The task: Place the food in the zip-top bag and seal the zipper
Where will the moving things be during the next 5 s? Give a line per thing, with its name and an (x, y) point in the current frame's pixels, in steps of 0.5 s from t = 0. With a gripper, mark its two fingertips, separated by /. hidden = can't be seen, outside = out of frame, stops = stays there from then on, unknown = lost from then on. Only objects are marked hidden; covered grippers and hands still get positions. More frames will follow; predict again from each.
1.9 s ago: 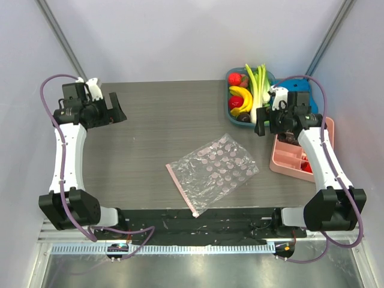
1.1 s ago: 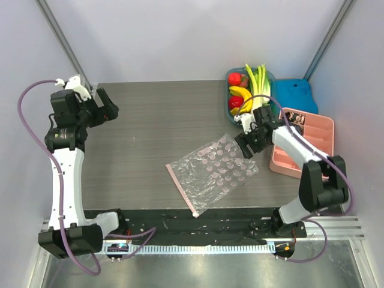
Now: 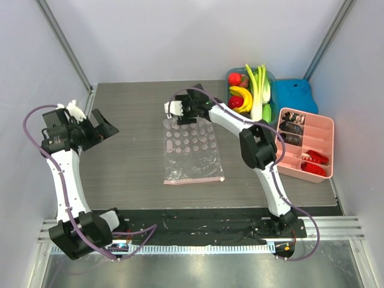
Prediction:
clear dotted zip-top bag: (191, 150) (191, 150) (191, 149) (193, 144) (172, 126) (161, 128) (163, 129) (165, 130) (167, 129) stops
robot's left gripper: (101, 140)/(118, 130) (159, 160)/(167, 176) (187, 171)/(188, 187) (193, 171)/(193, 171) (177, 124)/(177, 124) (177, 115)/(177, 115) (186, 117)/(186, 117) (188, 119)/(188, 119) (180, 115)/(188, 115) (183, 115)/(196, 118) (178, 117)/(180, 117)
robot's right gripper: (186, 118)/(185, 102) (207, 101)/(222, 88) (232, 120)/(250, 115) (238, 120)/(257, 116) (244, 108)/(262, 108) (220, 113)/(233, 115) (196, 116)/(205, 123) (195, 119)/(198, 122) (196, 115)/(196, 115) (193, 115)/(193, 115) (195, 119)/(195, 119)

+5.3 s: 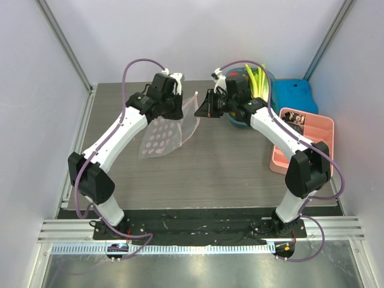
clear dotted zip-top bag: (169, 128) (165, 127) (167, 125) (164, 126) (161, 124) (160, 123) (160, 120) (166, 118) (173, 119) (177, 119) (177, 114)
celery bunch: (257, 94) (257, 94) (257, 94) (257, 94) (256, 94) (256, 88) (256, 61) (231, 44) (206, 48) (204, 57) (202, 55)
robot's left gripper: (182, 116)/(182, 116) (184, 113)/(184, 113) (185, 110)/(185, 110) (184, 111)/(184, 111) (180, 108)/(180, 108) (179, 107)/(180, 107) (178, 105)/(178, 105) (185, 102)/(185, 102) (190, 97)/(190, 97) (193, 99)/(193, 99) (190, 93)/(190, 93)
robot's right gripper: (196, 114)/(196, 114) (232, 85)/(247, 88) (251, 77)/(269, 79) (250, 80)/(267, 82) (252, 79)/(263, 80) (257, 77)/(258, 77) (261, 46)/(263, 46) (241, 17)/(243, 18) (202, 34)/(203, 35) (207, 43)/(209, 43) (204, 44)/(206, 44)

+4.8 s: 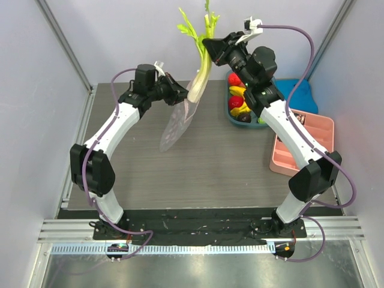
clear dotted zip-top bag: (179, 118) (176, 110) (176, 107) (179, 114) (179, 112) (190, 102) (187, 98) (196, 101) (191, 99) (187, 99) (187, 101)
celery bunch: (202, 53) (203, 57) (209, 58) (215, 68) (211, 71) (205, 71) (188, 83) (196, 79) (190, 98) (186, 113) (186, 116)
robot's left gripper: (193, 94)/(193, 94) (186, 90)/(186, 90) (185, 88)/(185, 87) (184, 92)/(184, 92) (188, 93)/(188, 92) (187, 83)/(187, 82) (185, 79)/(185, 78) (185, 79)/(185, 79) (184, 80)/(184, 80) (182, 80)/(182, 80) (181, 83)/(181, 83)
robot's right gripper: (204, 41)/(206, 41) (205, 48)/(207, 47) (214, 48)/(216, 47) (219, 56)/(221, 55) (215, 61)/(217, 60) (211, 56)/(212, 57) (192, 79)/(194, 79) (198, 67)/(200, 67) (182, 88)/(198, 82) (207, 89)/(221, 88) (197, 95)/(201, 96)

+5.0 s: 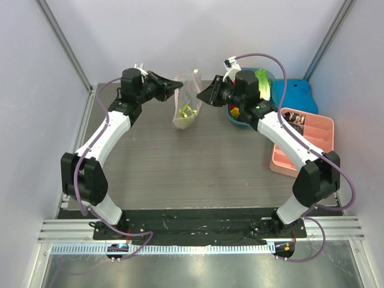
clear dotted zip-top bag: (187, 101) (181, 110) (179, 122) (179, 123) (185, 121) (174, 121) (174, 133) (170, 128) (167, 127) (164, 130) (163, 129)
celery bunch: (186, 116) (183, 123) (179, 125) (180, 125) (186, 126) (175, 127) (176, 139) (172, 134) (170, 133) (168, 136) (168, 136)
green lettuce head: (260, 86) (260, 86) (260, 86) (260, 86) (260, 86) (260, 86) (260, 86) (260, 86) (259, 87) (259, 85) (257, 63)
pink peach: hidden hidden (243, 81) hidden hidden hidden hidden (243, 81) (243, 81) (244, 81) (251, 82)
robot's left gripper: (181, 84)/(181, 83) (171, 89)/(171, 89) (175, 102)/(175, 102) (173, 92)/(173, 92) (173, 96)/(173, 96) (173, 106)/(173, 106) (168, 112)/(169, 112) (174, 101)/(174, 101) stops
robot's right gripper: (198, 96)/(199, 96) (198, 106)/(198, 106) (201, 113)/(201, 113) (202, 104)/(202, 104) (210, 106)/(210, 106) (198, 98)/(198, 98) (203, 113)/(210, 113) (245, 76)/(262, 77) (250, 77)/(267, 75) (258, 80)/(259, 80) (261, 58)/(261, 58)

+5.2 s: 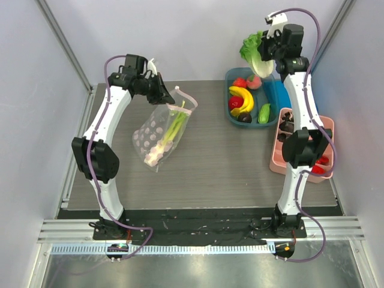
clear dotted zip-top bag: (163, 129) (163, 130) (162, 131) (161, 133) (162, 132) (164, 126) (168, 120) (167, 120) (163, 121) (161, 119) (159, 119)
celery bunch: (167, 136) (166, 137) (165, 138) (165, 139) (166, 138) (169, 133) (173, 126) (173, 128) (169, 130) (166, 127) (165, 126)
green lettuce head: (256, 55) (244, 95) (245, 104) (246, 105) (245, 94) (233, 69) (207, 67) (190, 82) (184, 93) (181, 97) (183, 96)
pink peach: (254, 82) (260, 87) (260, 87) hidden (260, 87) (260, 87) hidden (260, 87) stops
robot's left gripper: (174, 102)/(174, 102) (171, 103)/(171, 103) (171, 105)/(172, 105) (172, 106)/(172, 106) (172, 106)/(172, 106) (171, 100)/(172, 100) (172, 95)/(172, 95) (172, 93)/(172, 93) (172, 92)/(172, 92) (172, 92)/(172, 92) (173, 89)/(173, 89)
robot's right gripper: (258, 49)/(259, 48) (241, 87)/(241, 87) (235, 107)/(240, 94) (238, 113)/(242, 97) (239, 98)/(239, 98) (244, 48)/(245, 48) (214, 59)/(214, 60) (195, 80)/(196, 81) (192, 86)/(192, 87) (183, 98)/(186, 98) (199, 84)/(212, 83)

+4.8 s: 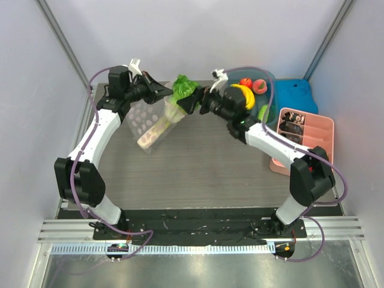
clear dotted zip-top bag: (155, 118) (164, 121) (157, 118) (156, 119) (156, 122) (154, 126) (152, 129) (157, 129) (179, 121) (177, 122) (174, 125)
celery bunch: (161, 125) (171, 129) (163, 127) (164, 128) (164, 131) (164, 136) (161, 139) (165, 140) (192, 128) (185, 128) (180, 130)
green lettuce head: (182, 98) (186, 94) (186, 99) (186, 99) (185, 99) (183, 99) (179, 100) (180, 103) (182, 117) (174, 125) (170, 126)
robot's left gripper: (173, 91)/(173, 91) (173, 88)/(173, 88) (174, 92)/(174, 92) (174, 92)/(174, 91) (174, 92)/(174, 92) (175, 92)/(175, 92) (175, 93)/(175, 93) (174, 94)/(174, 94) (161, 102)/(161, 102) (161, 109)/(161, 109) (161, 114)/(161, 114)
robot's right gripper: (179, 101)/(194, 97) (218, 82)/(224, 84) (205, 99)/(208, 101) (201, 100)/(205, 103) (197, 105)/(200, 107) (195, 102)/(198, 103) (185, 106)/(191, 109) (188, 106)/(188, 106) (191, 101)/(191, 101) (195, 108)/(195, 108) (203, 99)/(213, 98)

